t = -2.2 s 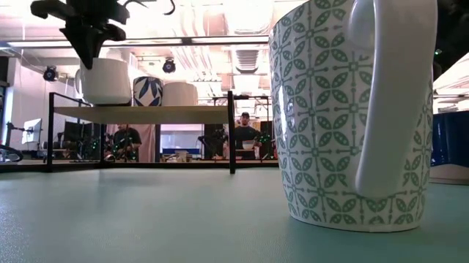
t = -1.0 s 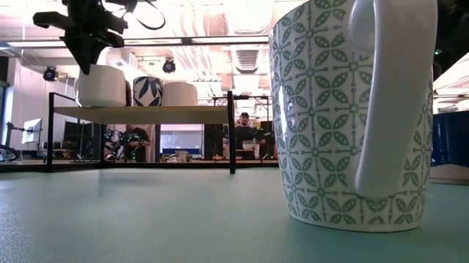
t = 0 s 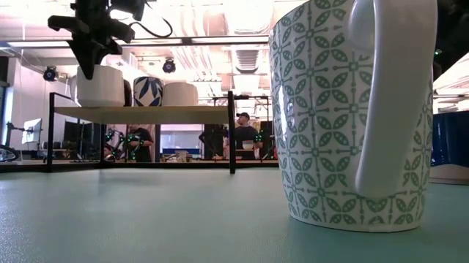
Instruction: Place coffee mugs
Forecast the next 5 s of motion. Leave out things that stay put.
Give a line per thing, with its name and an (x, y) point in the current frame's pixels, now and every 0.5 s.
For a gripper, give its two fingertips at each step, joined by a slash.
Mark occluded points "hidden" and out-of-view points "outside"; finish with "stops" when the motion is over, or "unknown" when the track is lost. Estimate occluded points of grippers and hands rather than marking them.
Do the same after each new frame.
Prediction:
large white mug: (99, 87) (106, 82) (102, 81) (86, 83) (84, 86) stops
robot's left gripper: (92, 80)/(91, 80) (107, 73)/(107, 73) (111, 69)/(112, 69) (97, 78)/(97, 78) (94, 80)/(96, 80) (96, 80)/(98, 80) (98, 71)/(100, 71) (96, 61)/(98, 60) (87, 75)/(89, 75) stops

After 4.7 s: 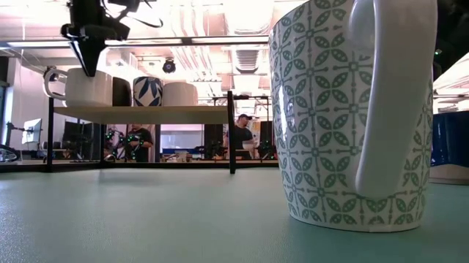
red and white patterned mug: hidden hidden hidden hidden hidden hidden hidden hidden hidden (15, 96) (91, 71)
robot's left gripper: (90, 76)/(91, 76) (90, 74)/(92, 74) (89, 56)/(90, 54) outside outside outside outside outside outside (20, 84)/(20, 84) (96, 67)/(96, 67)

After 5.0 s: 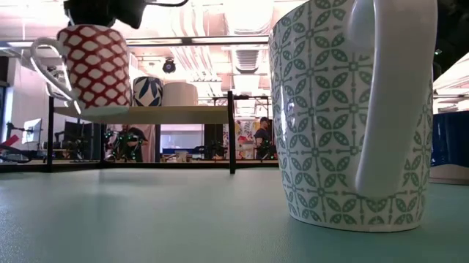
red and white patterned mug: (91, 71) (109, 67) (122, 66) (129, 69) (128, 80) (129, 81) stops
robot's left gripper: (96, 67)/(96, 67) (115, 52)/(115, 51) (125, 57)/(125, 57) (128, 61)/(128, 61) (127, 71)/(128, 71) (135, 69)/(135, 69) (136, 62)/(136, 62) (140, 52)/(140, 51) (133, 62)/(133, 62) (130, 68)/(130, 68) (127, 72)/(128, 72)

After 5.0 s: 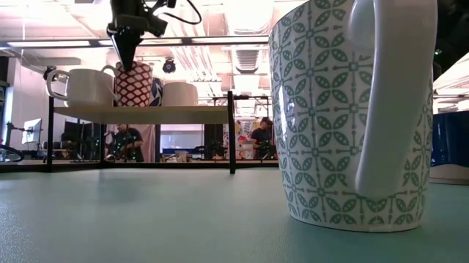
robot's left gripper: (127, 72)/(128, 72) (124, 76)/(125, 76) (144, 70)/(145, 70) (158, 70)/(158, 70) (156, 74)/(156, 75) (161, 72)/(161, 72) (165, 59)/(165, 59) (155, 32)/(155, 30) (152, 29)/(152, 27) (157, 32)/(156, 30) (155, 32)/(154, 30)
robot's right gripper: (363, 110)/(363, 113) (363, 110)/(363, 113) (363, 110)/(363, 113) (363, 110)/(363, 113) (363, 110)/(363, 113) (363, 110)/(363, 113) (363, 110)/(363, 113) (363, 109)/(363, 113) (363, 109)/(363, 113) (357, 103)/(358, 108) (335, 66)/(337, 75)

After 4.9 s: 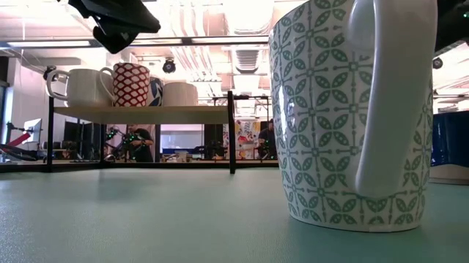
green leaf-patterned mug: (354, 112) (354, 112) (354, 112) (348, 109) (340, 105) (345, 93) (311, 63) (302, 97) (301, 123) (299, 143) (294, 144)
robot's left gripper: (157, 30)/(156, 28) (152, 31)/(151, 29) (156, 27)/(155, 25) (141, 17)/(140, 14) outside outside outside outside outside outside (133, 0)/outside
robot's right gripper: (338, 70)/(339, 79) (325, 46)/(325, 61) (322, 33)/(327, 53) outside/(385, 15) (371, 20)/(381, 57) (359, 41)/(361, 53) (305, 31)/(305, 31) (280, 75)/(280, 75) (275, 107)/(275, 107) (273, 116)/(272, 116) (274, 112)/(270, 112)

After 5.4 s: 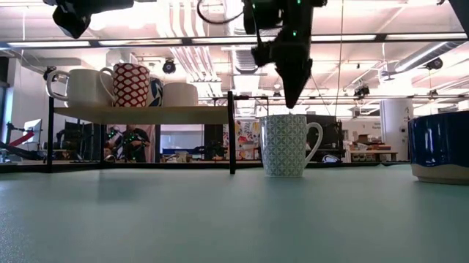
green leaf-patterned mug: (287, 145) (287, 145) (279, 125) (266, 92) (250, 58) (235, 59) (223, 69) (223, 69) (228, 67) (209, 72) (213, 131)
robot's left gripper: (132, 3)/(132, 1) (131, 7)/(131, 6) (131, 8)/(131, 6) (132, 8)/(131, 6) (132, 8)/(131, 6) (132, 6)/(132, 4) (132, 6)/(132, 4) (132, 7)/(132, 5) (134, 10)/(134, 8) (134, 11)/(134, 9) (130, 19)/(130, 17)
robot's right gripper: (282, 107)/(284, 108) (284, 116)/(287, 119) (285, 129)/(287, 131) (278, 115)/(278, 115) (255, 44)/(255, 44) (244, 46)/(244, 46) (234, 60)/(234, 60) (234, 61)/(234, 61) (235, 55)/(235, 55) (213, 59)/(213, 59) (209, 108)/(209, 108)

